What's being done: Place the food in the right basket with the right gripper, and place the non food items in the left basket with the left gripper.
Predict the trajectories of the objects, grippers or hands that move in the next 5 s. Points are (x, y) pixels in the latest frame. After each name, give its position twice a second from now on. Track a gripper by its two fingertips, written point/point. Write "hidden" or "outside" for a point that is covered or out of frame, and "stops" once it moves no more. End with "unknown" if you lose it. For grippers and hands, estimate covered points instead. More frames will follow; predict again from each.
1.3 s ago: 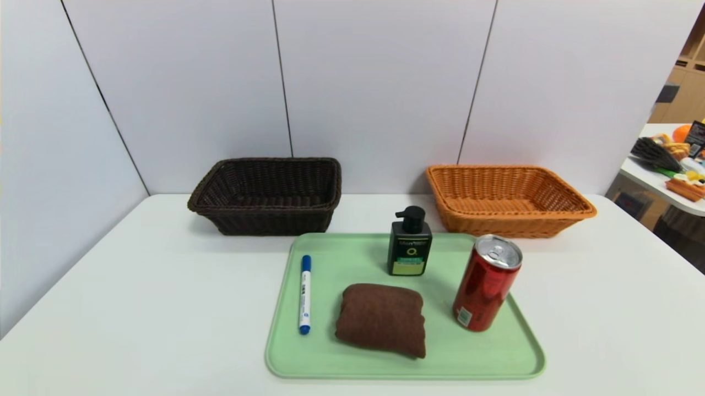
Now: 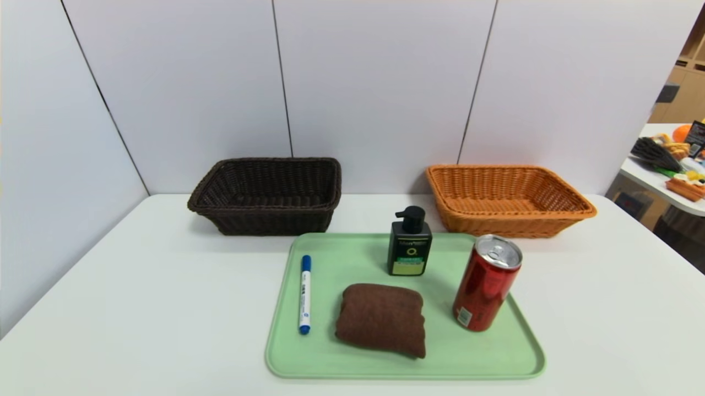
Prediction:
robot's left gripper: outside outside outside (57, 219)/(128, 232) (116, 228)/(179, 240) (168, 221)/(228, 233) (173, 227)/(231, 239) (176, 230)/(234, 242) (177, 232)/(235, 244) (179, 238)/(236, 248) (179, 238)/(236, 249)
robot's right gripper: outside outside outside (617, 268)/(650, 234) (533, 318)/(575, 283) (492, 309)/(533, 279) (465, 291)/(507, 268) (455, 293)/(496, 270) (450, 289)/(491, 270) (454, 292)/(496, 273) (465, 285)/(508, 266)

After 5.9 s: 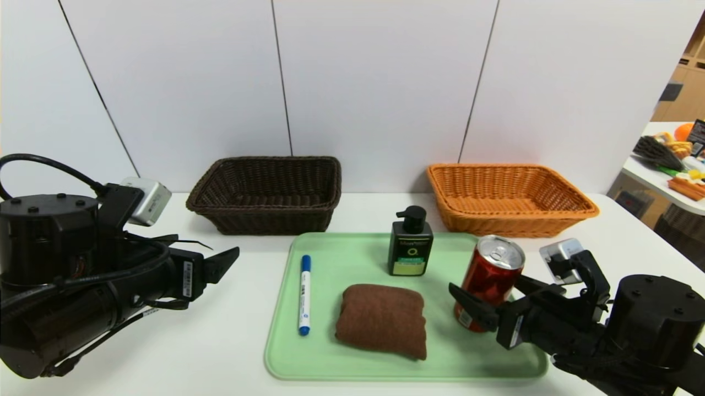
red soda can: (487, 283) (487, 283) (487, 283) (495, 279) (506, 260) (535, 194) (576, 107) (544, 126) (521, 148) (510, 168) (505, 176)
robot's left gripper: (179, 241)/(236, 251) (183, 242)/(239, 252) (184, 242)/(240, 253) (184, 244)/(240, 255) (184, 248)/(240, 258) (187, 233)/(244, 243) (191, 221)/(249, 230) (200, 213)/(256, 222) (210, 209)/(265, 217) (216, 209)/(270, 217) (216, 210)/(270, 218)
robot's right gripper: (455, 289)/(498, 273) (453, 288)/(495, 272) (450, 281)/(493, 265) (461, 276)/(485, 267) (473, 263)/(500, 257) (492, 182)/(522, 179) (533, 106)/(563, 110) (516, 118)/(543, 122) (494, 151)/(518, 153) (492, 163)/(514, 166) (489, 169)/(514, 172)

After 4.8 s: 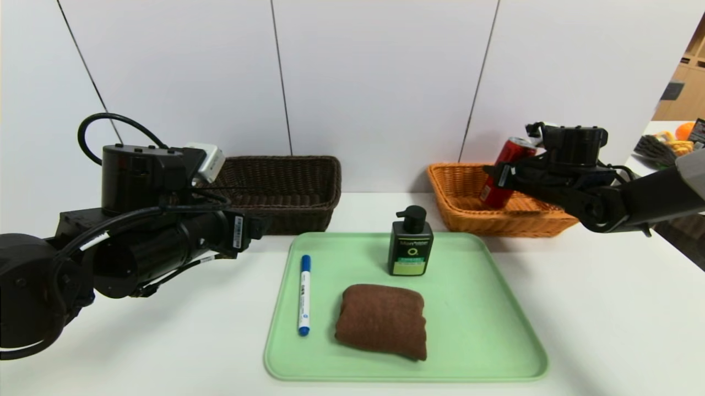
robot's left gripper: (216, 210)/(270, 218) (216, 211)/(270, 218) (213, 210)/(268, 218) (207, 213)/(263, 220) (200, 210)/(257, 218) (205, 216)/(264, 227) (204, 216)/(264, 227) (206, 217)/(265, 229) (208, 219)/(266, 231) stops
robot's right gripper: (490, 168)/(512, 171) (486, 167)/(517, 171) (493, 148)/(533, 152) (551, 113)/(604, 120) (573, 159)/(620, 155) (549, 224)/(583, 206) (513, 243)/(540, 221) (461, 264)/(485, 234) (433, 264)/(459, 235) (411, 263)/(437, 235) (401, 255)/(427, 228)

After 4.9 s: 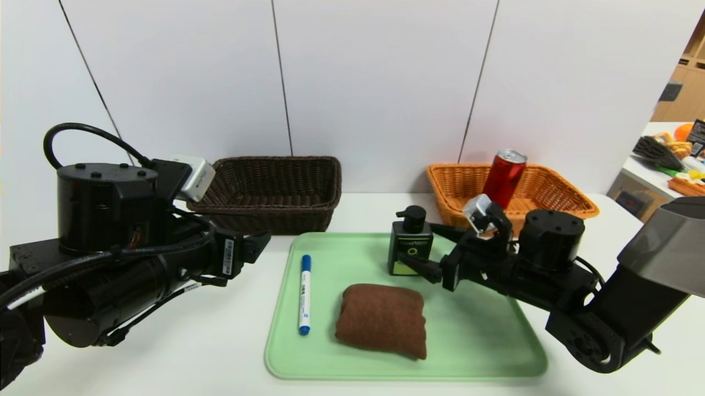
black pump bottle: (410, 243) (410, 243) (410, 243) (409, 245) (409, 247) (409, 249) (409, 249) (409, 249) (409, 248) (408, 205) (404, 137)
robot's right gripper: (404, 255)/(430, 228) (392, 256)/(418, 228) (385, 257)/(414, 229) (386, 258)/(415, 233) (382, 261)/(412, 234) (385, 254)/(418, 232) (385, 257)/(417, 235) (389, 253)/(413, 237) (397, 250)/(408, 243) (398, 237)/(411, 230) (392, 158)/(407, 155)

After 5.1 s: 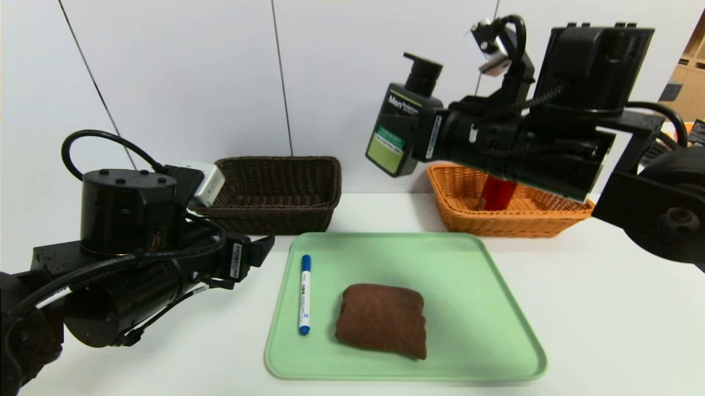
black pump bottle: (403, 119) (352, 88) (314, 109) (310, 156) (308, 166) (307, 166) (315, 161) (313, 162) (301, 170) (288, 178) (279, 185)
robot's left gripper: (214, 226)/(271, 239) (214, 226)/(272, 238) (214, 219)/(272, 230) (206, 216)/(266, 227) stops
robot's right gripper: (387, 126)/(403, 125) (338, 85)/(356, 86) (301, 103)/(319, 104) (297, 155)/(312, 153) (297, 167)/(311, 165) (295, 166)/(310, 164) (302, 160)/(316, 158) (303, 158)/(317, 157) (303, 162)/(318, 160) (295, 163)/(326, 159) (294, 139)/(333, 137)

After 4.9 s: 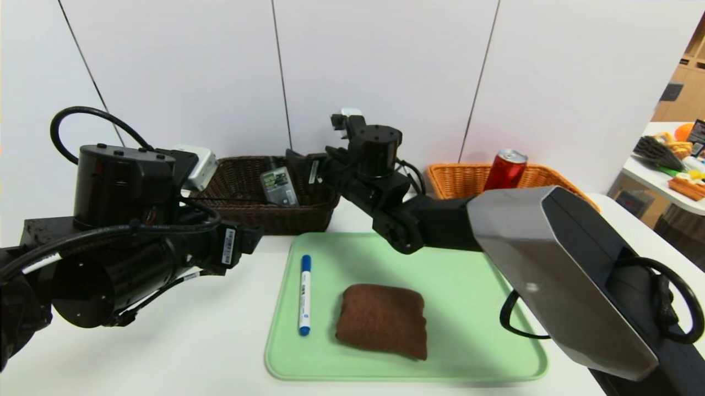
robot's left gripper: (200, 217)/(260, 228) (208, 207)/(269, 217) (200, 209)/(264, 223) (232, 213)/(290, 248) (308, 210)/(351, 267) (332, 252)/(363, 321) (359, 261)/(388, 329) (381, 280)/(409, 343) (383, 287)/(409, 350) (383, 286)/(409, 344) (380, 290)/(405, 346)
robot's right gripper: (292, 153)/(329, 150) (311, 87)/(360, 92) (407, 91)/(465, 92) (506, 148)/(568, 151) (573, 176)/(636, 182) (619, 184)/(684, 192) (641, 142)/(700, 160) (665, 114)/outside (675, 103)/outside (682, 100)/outside (684, 95)/outside

